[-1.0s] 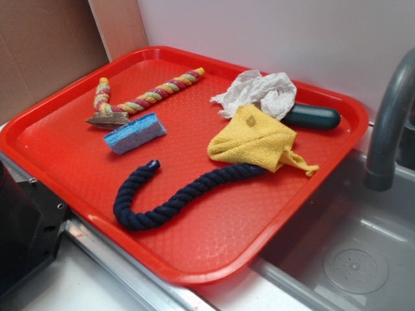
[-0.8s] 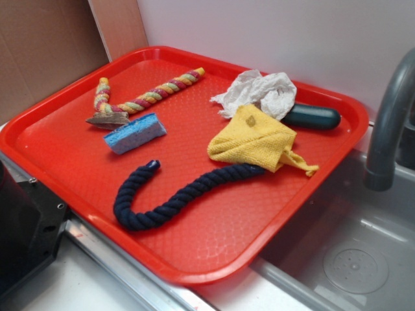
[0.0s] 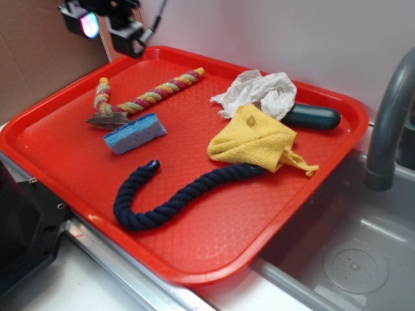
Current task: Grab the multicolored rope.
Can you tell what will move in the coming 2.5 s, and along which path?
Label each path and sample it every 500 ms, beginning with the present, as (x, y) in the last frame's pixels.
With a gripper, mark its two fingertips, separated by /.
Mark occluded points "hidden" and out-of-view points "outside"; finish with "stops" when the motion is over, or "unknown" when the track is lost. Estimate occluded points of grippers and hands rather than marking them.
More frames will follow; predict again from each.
multicolored rope: (143, 98) (143, 98) (143, 98) (128, 96) (113, 93) (98, 90)
brown piece of wood: (109, 120) (109, 120) (109, 120) (104, 125) (100, 129) (95, 134)
robot's right gripper: (96, 47)/(133, 61) (127, 80)/(162, 92) (129, 78)/(163, 90) (143, 91)/(176, 104) (163, 96)/(184, 105) (131, 79)/(143, 83)

